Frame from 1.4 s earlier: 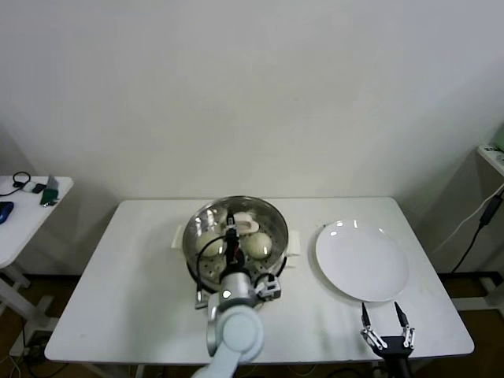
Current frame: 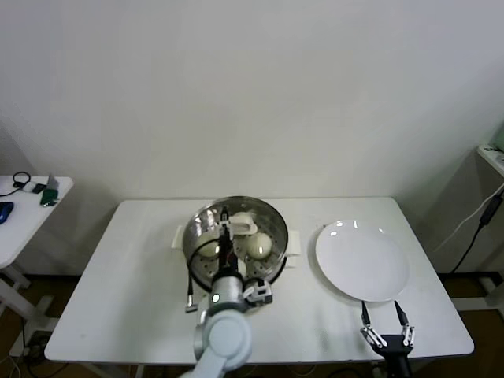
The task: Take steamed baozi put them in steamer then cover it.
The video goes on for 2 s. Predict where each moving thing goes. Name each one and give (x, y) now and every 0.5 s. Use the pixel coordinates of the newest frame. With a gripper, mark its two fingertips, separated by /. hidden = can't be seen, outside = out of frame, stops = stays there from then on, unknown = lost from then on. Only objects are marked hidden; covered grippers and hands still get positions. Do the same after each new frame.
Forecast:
robot's left gripper: (224, 210)/(226, 223) (215, 210)/(228, 233) (183, 207)/(213, 227) (117, 240)/(153, 244) (126, 280)/(158, 280)
robot's right gripper: (398, 303)/(365, 302) (395, 299)/(362, 298) (400, 296)/(367, 293) (402, 292)/(368, 290) (397, 291)/(363, 290)

